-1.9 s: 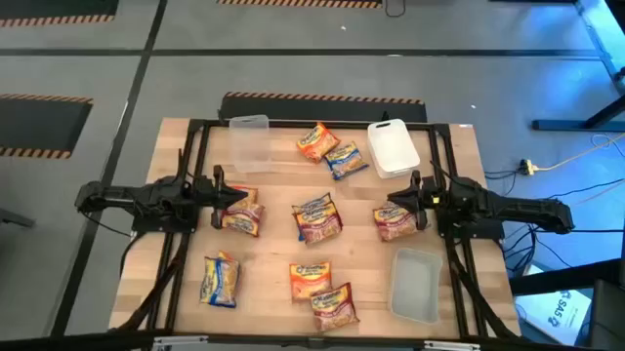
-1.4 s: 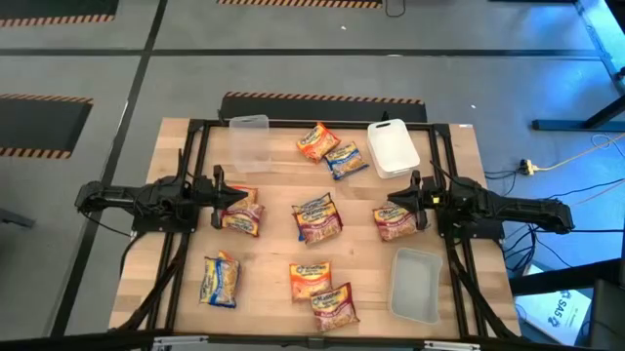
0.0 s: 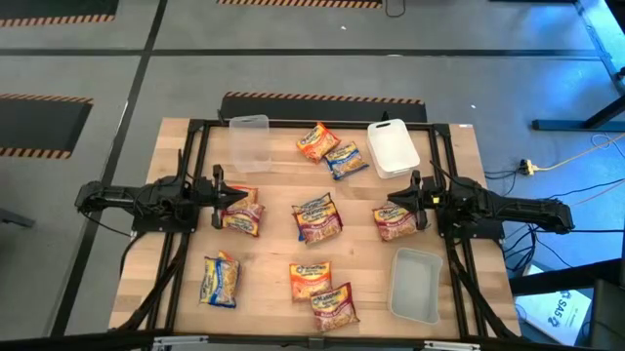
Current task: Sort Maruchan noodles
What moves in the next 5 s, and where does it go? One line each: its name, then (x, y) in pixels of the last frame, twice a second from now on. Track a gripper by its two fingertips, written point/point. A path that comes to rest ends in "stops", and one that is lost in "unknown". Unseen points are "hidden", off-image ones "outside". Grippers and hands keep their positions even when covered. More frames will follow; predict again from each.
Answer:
maroon ramen packet: (318, 222) (318, 222) (318, 222) (318, 222) (318, 222) (318, 222) (320, 228) (321, 235) (322, 239) (322, 243) (328, 245)
robot's left gripper: (248, 194)/(248, 195) (240, 185)/(240, 186) (242, 177)/(242, 177) (269, 185)/(269, 186) (290, 195)/(290, 196) (293, 198)/(294, 200) (296, 217)/(296, 221) (306, 233)/(306, 237) (308, 232)/(308, 236) (306, 241)/(305, 245) (317, 250)/(317, 254)
robot's right gripper: (388, 199)/(388, 197) (389, 193)/(389, 192) (391, 179)/(391, 178) (380, 185)/(380, 183) (361, 184)/(361, 182) (340, 211)/(341, 200) (331, 221)/(332, 207) (333, 229)/(332, 215) (336, 240)/(338, 228) (336, 245)/(340, 236) (335, 247)/(340, 237)

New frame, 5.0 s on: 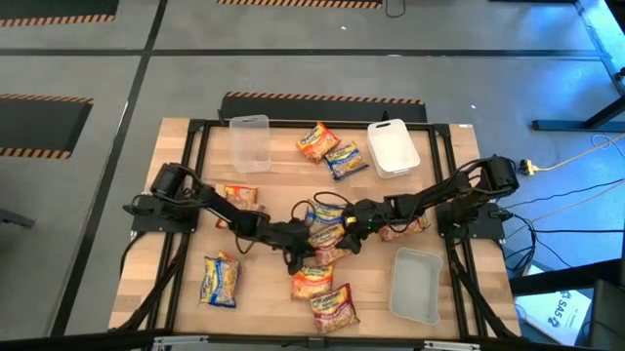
maroon ramen packet: (328, 245) (329, 245) (334, 247) (338, 226) (348, 183) (345, 182) (340, 183) (339, 184) (338, 188) (336, 190) (333, 192)
robot's left gripper: (317, 250)/(317, 254) (321, 245)/(321, 249) (318, 248)/(319, 252) (317, 224)/(317, 229) (315, 185)/(317, 196) (327, 177)/(330, 192) (334, 183)/(335, 197) (335, 185)/(335, 192) (333, 185)/(333, 193) (332, 190)/(332, 198) (328, 190)/(329, 198)
robot's right gripper: (335, 247)/(340, 237) (337, 249)/(340, 243) (343, 254)/(345, 250) (344, 234)/(344, 229) (349, 192)/(349, 186) (344, 192)/(344, 185) (338, 194)/(337, 188) (337, 195)/(337, 185) (358, 188)/(360, 171) (346, 187)/(346, 168) (336, 197)/(334, 180)

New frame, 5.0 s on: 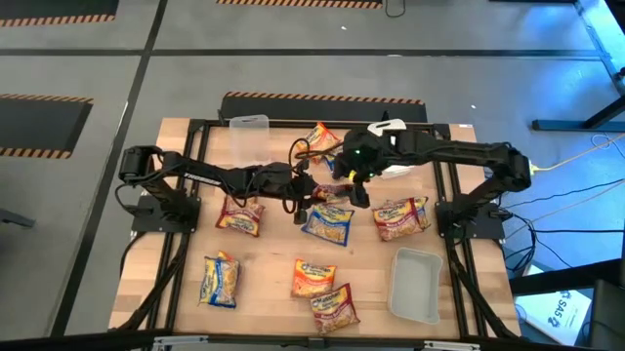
maroon ramen packet: (333, 192) (336, 188) (339, 184) (342, 179) (377, 136) (385, 129) (391, 126) stops
robot's left gripper: (328, 190)/(329, 198) (329, 187)/(330, 195) (329, 185)/(329, 194) (318, 180)/(319, 190) (307, 187)/(308, 197) stops
robot's right gripper: (336, 197)/(334, 180) (332, 199)/(331, 182) (332, 192)/(332, 187) (348, 181)/(348, 176) (381, 134)/(382, 128) (384, 131)/(385, 126) (394, 129)/(396, 124) (393, 130)/(394, 125) (389, 132)/(390, 128) (388, 133)/(390, 126) (392, 125)/(396, 114)

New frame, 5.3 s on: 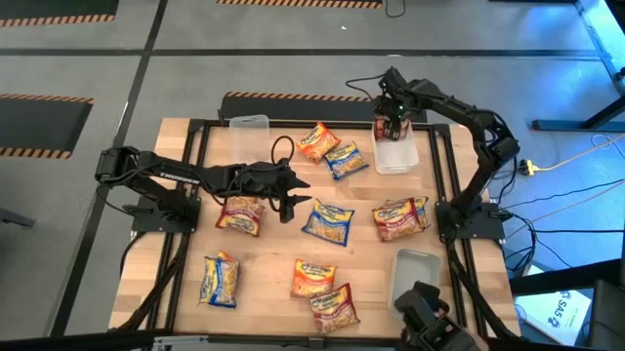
robot's left gripper: (310, 187)/(312, 197) (311, 187)/(312, 197) (314, 195)/(315, 205) (313, 201)/(315, 210) (313, 206)/(315, 215) (319, 197)/(322, 207) (327, 185)/(329, 197) (293, 184)/(298, 197) (245, 193)/(255, 204) (224, 209)/(236, 216) (223, 211)/(235, 218)
robot's right gripper: (387, 126)/(391, 115) (371, 140)/(375, 127) (350, 192)/(349, 179) (351, 225)/(350, 211) (350, 229)/(349, 215) (345, 227)/(345, 213) (345, 227)/(344, 213) (343, 228)/(343, 214) (329, 229)/(329, 215) (308, 236)/(307, 222) (286, 229)/(284, 216)

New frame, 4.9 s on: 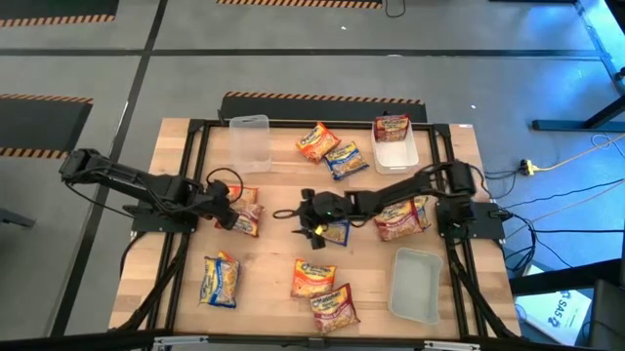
maroon ramen packet: (240, 217) (256, 222) (256, 223) (257, 223) (258, 220) (260, 217) (262, 216) (268, 218) (283, 214) (309, 209) (317, 209)
robot's left gripper: (223, 210)/(235, 218) (237, 214)/(246, 222) (251, 216)/(255, 230) (255, 222)/(255, 238) (259, 225)/(256, 239) (261, 218)/(260, 227) (261, 222)/(261, 224) (268, 223)/(268, 223) (282, 214)/(282, 214) (303, 210)/(303, 210) (307, 211)/(307, 211)
robot's right gripper: (290, 231)/(288, 217) (274, 225)/(273, 212) (275, 224)/(274, 211) (277, 218)/(277, 205) (276, 216)/(276, 202) (276, 216)/(276, 203) (278, 215)/(278, 201) (302, 209)/(301, 196) (329, 221)/(327, 206) (325, 226)/(324, 211) (320, 210)/(321, 196)

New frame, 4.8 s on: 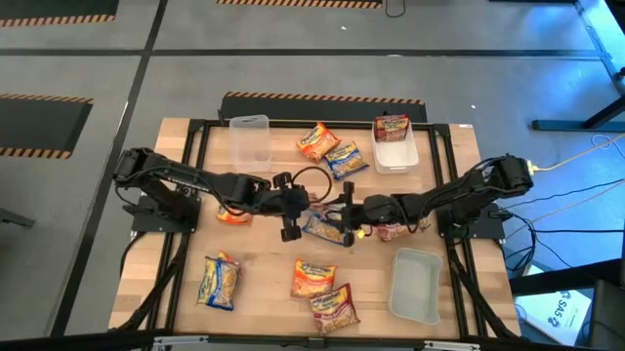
maroon ramen packet: (314, 206) (320, 214) (323, 215) (324, 214) (325, 216) (321, 222) (318, 227) (314, 232) (310, 232) (312, 228) (320, 218)
robot's left gripper: (306, 209)/(306, 209) (310, 217)/(310, 217) (313, 216)/(313, 217) (303, 204)/(304, 212) (289, 203)/(290, 214) (302, 210)/(302, 220) (307, 217)/(305, 227) (305, 225)/(302, 234) (306, 229)/(304, 234) (308, 224)/(306, 230) (312, 214)/(309, 220)
robot's right gripper: (320, 218)/(320, 203) (318, 220)/(318, 205) (316, 221)/(315, 212) (320, 209)/(320, 205) (335, 224)/(334, 220) (331, 239)/(330, 236) (322, 237)/(321, 235) (319, 232)/(318, 231) (315, 234)/(313, 231) (321, 232)/(317, 222) (348, 213)/(346, 194)

